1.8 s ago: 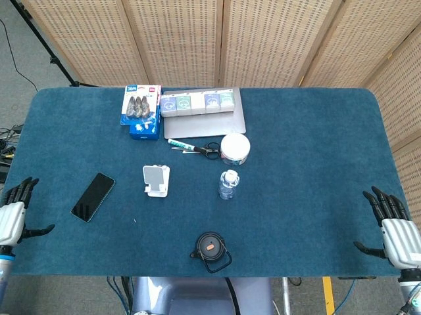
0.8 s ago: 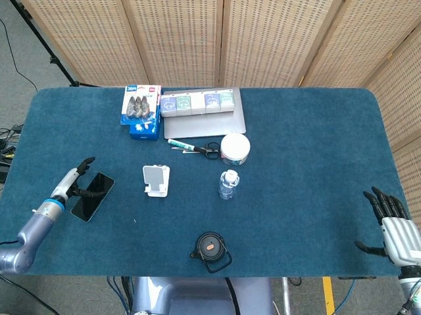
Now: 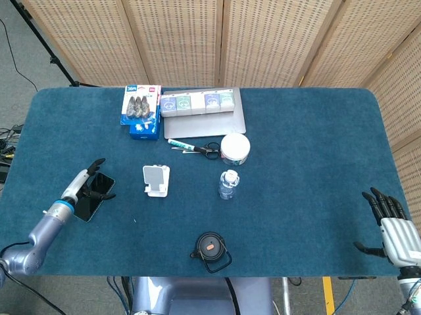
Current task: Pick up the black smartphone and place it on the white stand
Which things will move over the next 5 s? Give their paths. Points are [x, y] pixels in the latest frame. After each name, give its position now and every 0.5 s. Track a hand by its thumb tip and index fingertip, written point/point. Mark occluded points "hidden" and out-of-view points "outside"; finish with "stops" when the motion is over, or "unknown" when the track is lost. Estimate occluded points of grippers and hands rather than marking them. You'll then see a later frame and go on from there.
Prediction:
black smartphone: [93, 197] [99, 201] [99, 201] [99, 201] [100, 205] [102, 209] stops
left robot hand: [116, 195]/[105, 159] [127, 204]/[120, 166] [129, 208]/[123, 167] [126, 208]/[119, 169] [134, 220]/[129, 179] [130, 228]/[129, 184] [110, 228]/[109, 185] [96, 227]/[94, 187] [100, 227]/[99, 185] [107, 225]/[106, 185] [109, 225]/[108, 190]

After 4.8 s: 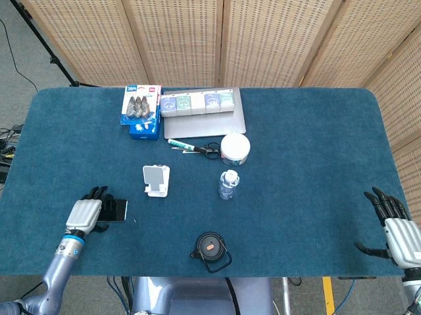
black smartphone: [103, 210] [102, 213] [103, 212] [109, 198] [123, 174] [143, 165] [152, 165] [152, 166] [153, 167] stops
left robot hand: [109, 225]/[107, 187] [109, 226]/[108, 195] [110, 225]/[113, 196] [112, 208]/[117, 182] [117, 176]/[128, 159] [138, 167]/[156, 156] [145, 166]/[165, 157] [145, 166]/[165, 158] [145, 167]/[167, 159] stops
right robot hand: [355, 243]/[364, 192] [354, 244]/[363, 193] [355, 243]/[364, 193] [356, 242]/[366, 192] [359, 240]/[370, 190] [364, 236]/[379, 186] stops

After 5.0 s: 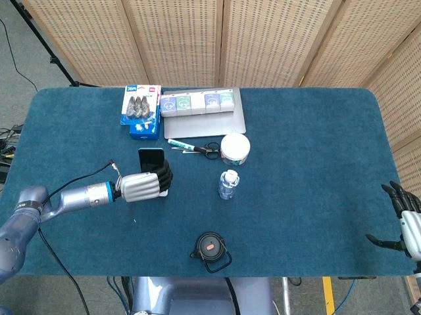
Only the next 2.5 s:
left robot hand: [146, 169]/[168, 161] [162, 160]/[178, 169] [157, 160]/[177, 169] [151, 159]/[156, 164] [115, 182]/[97, 163] [68, 220]/[55, 173]

